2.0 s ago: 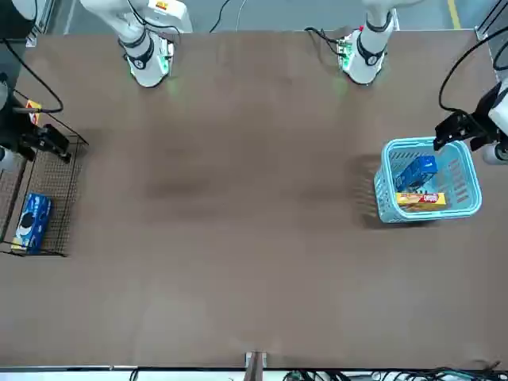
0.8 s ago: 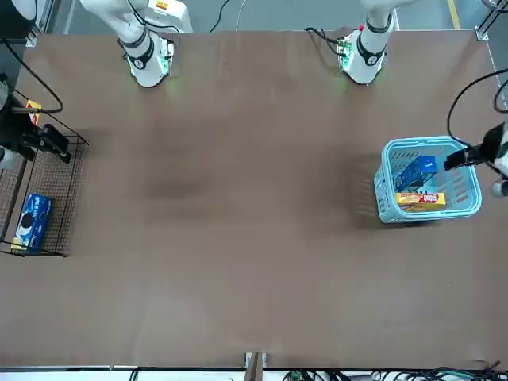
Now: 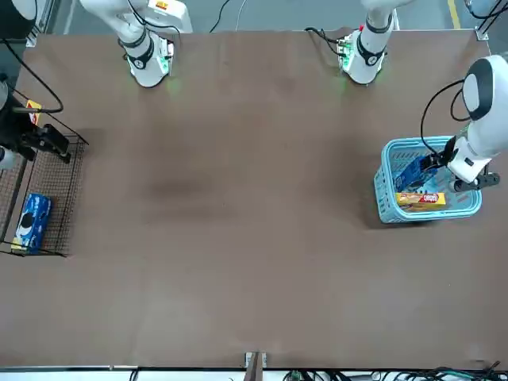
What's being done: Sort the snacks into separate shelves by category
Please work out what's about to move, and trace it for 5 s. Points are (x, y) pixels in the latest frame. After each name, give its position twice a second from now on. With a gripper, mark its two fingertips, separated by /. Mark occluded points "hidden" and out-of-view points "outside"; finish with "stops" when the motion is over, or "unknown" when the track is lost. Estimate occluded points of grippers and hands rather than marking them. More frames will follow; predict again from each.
small blue snack box: (416, 174) (416, 174) (416, 174) (419, 173) (425, 170) (439, 164) (412, 164) (354, 171) (303, 176) (278, 175) (259, 174)
left gripper: (68, 160)/(68, 146) (68, 160)/(68, 146) (68, 160)/(68, 146) (68, 160)/(68, 146) (68, 160)/(68, 146) (68, 160)/(68, 146) (68, 161)/(68, 146) (68, 161)/(68, 147) (67, 162)/(66, 148) (61, 167)/(60, 154) (57, 172)/(57, 159)
right gripper: (421, 170)/(421, 160) (420, 170)/(420, 160) (418, 169)/(418, 160) (421, 167)/(420, 158) (428, 165)/(427, 156) (444, 158)/(442, 149) (418, 162)/(415, 152) (361, 176)/(355, 163) (310, 186)/(302, 171) (284, 182)/(275, 171) (264, 178)/(254, 171)

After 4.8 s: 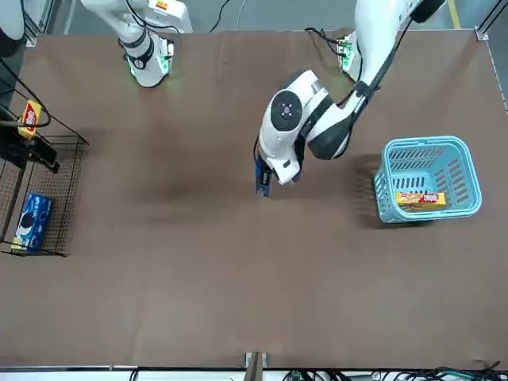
small blue snack box: (264, 175) (253, 174) (242, 173) (236, 173) stops
left gripper: (57, 171)/(56, 157) (58, 174)/(57, 161) (58, 177)/(58, 164) (59, 179)/(58, 166) (58, 180)/(58, 166) (67, 181)/(67, 168) (114, 187)/(116, 172) (162, 193)/(165, 177) (201, 198)/(206, 180) (207, 197)/(210, 176) (214, 197)/(214, 173)
right gripper: (268, 179)/(258, 171) (258, 177)/(247, 171) (247, 174)/(236, 170) (240, 172)/(229, 169) (241, 174)/(229, 170) (249, 179)/(237, 172) (288, 190)/(281, 176) (326, 201)/(325, 181) (367, 208)/(370, 181) (417, 199)/(418, 164) (468, 190)/(467, 148)

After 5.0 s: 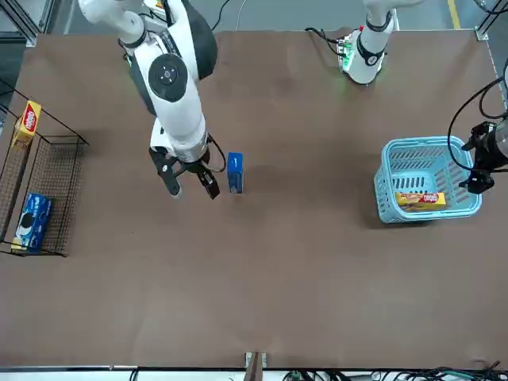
yellow wafer box: (421, 202) (421, 202) (421, 202) (421, 202) (421, 201) (420, 200) (419, 199) (420, 199) (421, 199) (428, 187) (443, 174)
left gripper: (214, 197)/(214, 173) (223, 188)/(223, 166) (233, 179)/(231, 158) (235, 182)/(233, 161) (231, 190)/(231, 166) (229, 194)/(229, 170) (230, 194)/(232, 170) (233, 191)/(234, 167) (235, 188)/(235, 165) (236, 184)/(236, 162) (236, 182)/(236, 160)
right gripper: (468, 190)/(467, 148) (453, 197)/(450, 158) (439, 205)/(433, 169) (432, 206)/(426, 174) (428, 206)/(422, 177) (426, 206)/(420, 180) (425, 204)/(420, 182) (426, 204)/(421, 185) (426, 205)/(422, 189) (438, 193)/(433, 177) (456, 182)/(451, 166)

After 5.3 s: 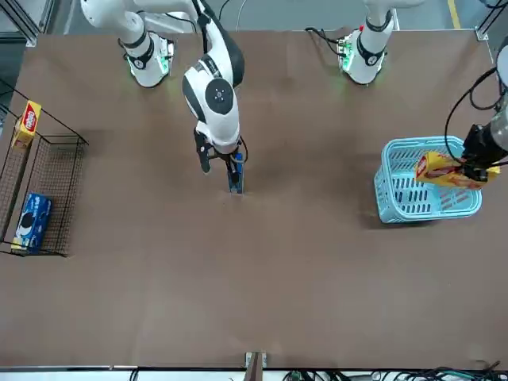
small blue snack box: (236, 173) (236, 173) (236, 173) (236, 173) (236, 173) (236, 174) (233, 175) (221, 175) (201, 169) hidden hidden
yellow wafer box: (456, 171) (437, 181) (427, 183) (419, 183) (416, 181) (415, 180) (414, 180) (404, 181) (359, 185) (314, 195) (277, 196)
left gripper: (236, 182)/(236, 160) (236, 182)/(236, 161) (237, 183)/(237, 162) (237, 184)/(237, 164) (237, 184)/(237, 165) (237, 182)/(237, 166) (234, 181)/(234, 167) (222, 181)/(222, 167) (197, 179)/(198, 165) (165, 184)/(169, 171) (114, 192)/(117, 178)
right gripper: (471, 179)/(467, 162) (451, 192)/(447, 173) (439, 196)/(436, 176) (430, 196)/(429, 176) (427, 194)/(426, 174) (425, 194)/(424, 174) (424, 194)/(424, 174) (414, 195)/(414, 175) (366, 200)/(367, 180) (317, 206)/(319, 187) (277, 204)/(281, 187)

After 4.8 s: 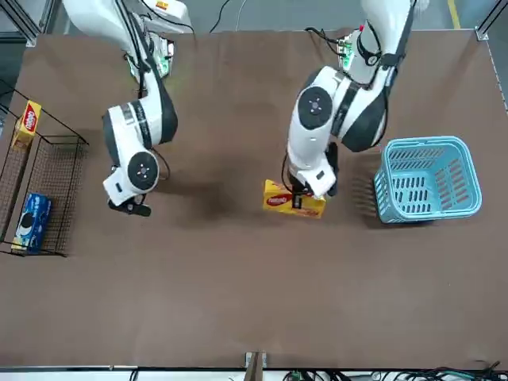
small blue snack box: hidden hidden (67, 188) (61, 187) (58, 183) (55, 179) (52, 176) (49, 177) (48, 180) (48, 181) (49, 184)
yellow wafer box: (294, 199) (255, 192) (237, 187) (232, 188) stops
left gripper: (143, 191)/(147, 178) (81, 194)/(84, 179) (62, 197)/(64, 181) (55, 195)/(58, 180) (51, 191)/(54, 176) (49, 187)/(52, 172) (47, 185)/(49, 170) (43, 185)/(46, 170) (42, 188)/(44, 172) (43, 191)/(45, 171) (45, 196)/(49, 171)
right gripper: (296, 208)/(299, 190) (254, 198)/(258, 182) (238, 192)/(240, 177) (233, 193)/(235, 178) (230, 194)/(232, 179) (230, 196)/(232, 178) (231, 200)/(233, 177) (238, 209)/(240, 179) (269, 226)/(271, 190) (308, 234)/(311, 197) (351, 244)/(352, 204)

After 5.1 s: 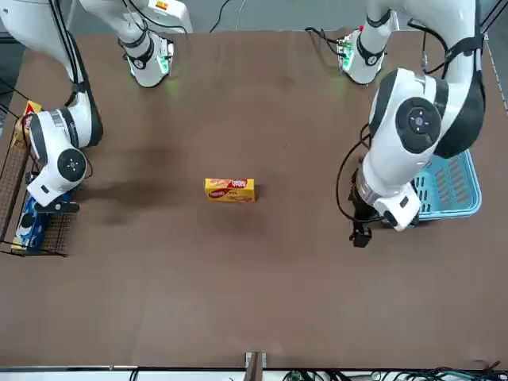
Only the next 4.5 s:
left gripper: (46, 197)/(49, 171) (92, 198)/(98, 183) (137, 202)/(133, 194) (158, 211)/(150, 199) (171, 216)/(162, 203) (173, 214)/(166, 203) (175, 213)/(170, 203) (174, 215)/(170, 201) (174, 215)/(174, 192) (178, 210)/(179, 183)
right gripper: (360, 246)/(360, 206) (392, 246)/(393, 202) (441, 223)/(441, 175) (434, 186)/(437, 160) (430, 160)/(434, 148) (431, 152)/(433, 137) (431, 146)/(432, 129) stops

